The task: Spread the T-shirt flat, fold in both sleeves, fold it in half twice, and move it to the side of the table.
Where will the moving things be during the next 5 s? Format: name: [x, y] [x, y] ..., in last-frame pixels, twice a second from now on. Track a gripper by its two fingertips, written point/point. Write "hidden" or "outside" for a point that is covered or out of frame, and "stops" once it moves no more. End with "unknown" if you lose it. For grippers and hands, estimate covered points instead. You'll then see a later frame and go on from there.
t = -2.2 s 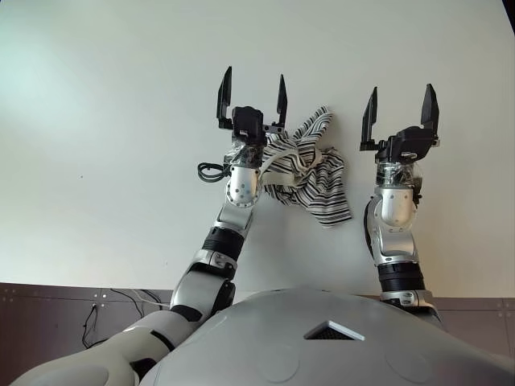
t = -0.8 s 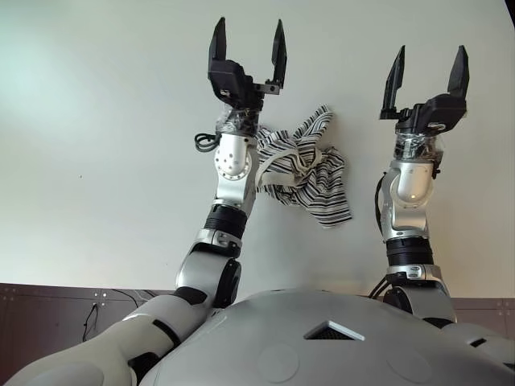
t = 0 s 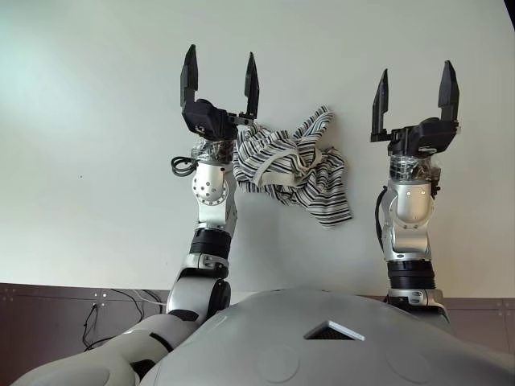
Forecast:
striped T-shirt: [295, 166] [295, 166] [300, 165] [321, 165] [338, 166] [338, 166] [338, 166] [339, 166] [339, 166] [334, 165] [327, 164]
left gripper: [194, 44]/[251, 52] [165, 47]/[228, 86] [126, 27]/[196, 53] [204, 95]/[241, 130] [268, 149]/[277, 190] [278, 142]/[282, 182] [283, 143]/[285, 183] [287, 143]/[288, 183] [280, 131]/[283, 170] [278, 120]/[279, 150] [277, 110]/[276, 127]
right gripper: [386, 68]/[447, 60] [344, 199]/[357, 162] [359, 182]/[360, 150] [378, 152]/[398, 116] [390, 128]/[425, 89] [384, 126]/[419, 88] [386, 128]/[421, 90] [382, 134]/[416, 97] [376, 141]/[408, 105] [375, 141]/[409, 105] [374, 139]/[413, 102]

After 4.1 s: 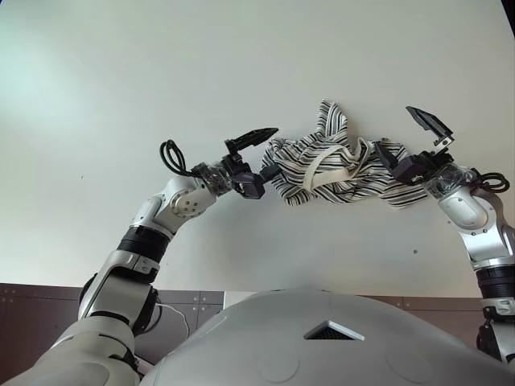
striped T-shirt: [340, 166] [333, 165] [326, 163] [319, 166] [312, 179] [316, 175] [312, 173] [309, 171] [305, 169] [334, 142] [329, 145]
left gripper: [278, 129]/[282, 167] [278, 118]/[279, 145] [277, 107]/[276, 123] [272, 126]/[270, 132] [256, 226]/[255, 231] [247, 198]/[246, 202] [229, 181]/[228, 185] [221, 170]/[220, 174] [213, 158]/[212, 162] [228, 130]/[228, 136] [226, 146]/[224, 152]
right gripper: [375, 142]/[406, 107] [374, 140]/[410, 104] [374, 138]/[414, 101] [369, 141]/[409, 103] [350, 160]/[374, 119] [341, 164]/[354, 121] [338, 167]/[344, 127] [339, 163]/[345, 138] [341, 159]/[347, 148] [399, 111]/[398, 100] [408, 154]/[405, 142]

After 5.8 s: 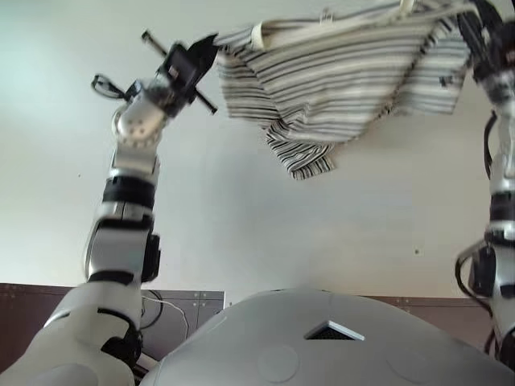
striped T-shirt: [334, 76] [336, 50] [338, 24] [338, 8] [330, 28] [320, 131] [334, 148] [333, 161] [332, 171] [327, 177] [324, 180]
left gripper: [217, 35]/[220, 43] outside outside outside outside [212, 153]/[212, 158] [215, 191]/[217, 196] [220, 177]/[229, 200] [252, 161]/[257, 186] [243, 149]/[249, 173] [234, 143]/[241, 167]
right gripper: [462, 11]/[473, 0] outside outside outside outside [410, 176]/[413, 170] [406, 208]/[408, 197] [395, 227]/[403, 204] [389, 246]/[400, 217] [426, 225]/[453, 200] [405, 220]/[426, 197]

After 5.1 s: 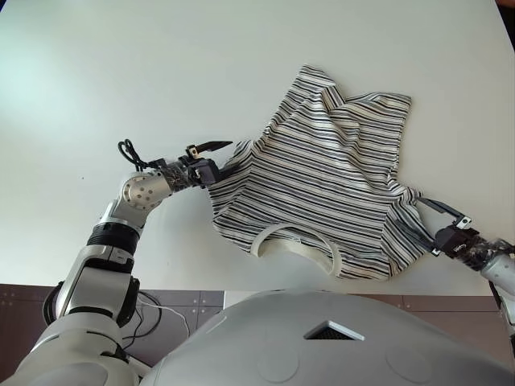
striped T-shirt: [323, 181] [332, 191] [332, 191] [332, 191] [332, 191] [319, 178] [305, 166] [296, 161] [298, 159] [308, 153] [316, 147]
left gripper: [233, 142]/[240, 166] [234, 175]/[240, 197] [267, 73]/[276, 100] [290, 62]/[294, 86] [295, 80]/[298, 102] [268, 78]/[276, 99] [236, 69]/[249, 90] [212, 55]/[229, 77] [213, 30]/[230, 56] [183, 50]/[206, 69] [162, 92]/[188, 107]
right gripper: [397, 220]/[415, 198] [436, 240]/[456, 217] [409, 103]/[439, 76] [393, 92]/[411, 67] [392, 99]/[408, 76] [383, 77]/[403, 50] [370, 67]/[392, 38] [355, 84]/[377, 57] [359, 85]/[370, 61] [390, 51]/[411, 27] [412, 32]/[445, 9]

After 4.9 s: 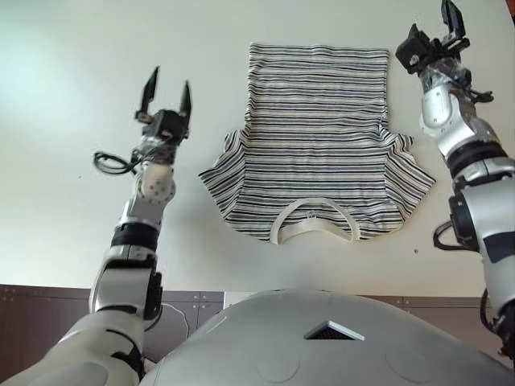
left gripper: [159, 66]/[188, 80] [176, 198]/[188, 215] [183, 173]/[189, 192] [194, 171]/[197, 186] [205, 169]/[205, 179] [213, 168]/[212, 173] [215, 167]/[214, 171] [229, 166]/[228, 170] [257, 172]/[256, 178] [284, 178]/[283, 185] [285, 145]/[293, 167]
right gripper: [414, 24]/[444, 0] [403, 63]/[450, 43] [439, 71]/[492, 58] [441, 78]/[493, 67] [443, 85]/[493, 76] [445, 92]/[493, 84] [445, 96]/[493, 88] [454, 94]/[502, 89] [449, 100]/[495, 94] [443, 106]/[488, 100] [480, 135]/[513, 125]

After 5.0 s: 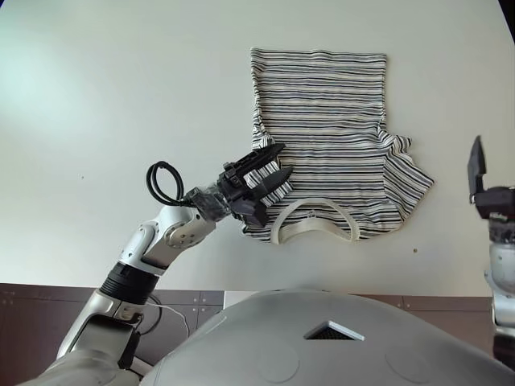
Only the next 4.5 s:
left gripper: [285, 145]/[293, 167] [254, 125]/[271, 150] [241, 118]/[263, 142] [239, 123]/[262, 146] [242, 125]/[263, 148] [248, 133]/[267, 155] [255, 142]/[272, 164] [260, 147]/[274, 168] [247, 140]/[262, 162] [217, 160]/[227, 187]
right gripper: [480, 135]/[513, 125] [433, 188]/[458, 167] [420, 195]/[430, 175] [421, 186]/[427, 166] [431, 175]/[432, 167] [421, 164]/[421, 159] [405, 152]/[406, 148] [378, 156]/[378, 151] [365, 164]/[374, 151] [387, 193]/[402, 170]

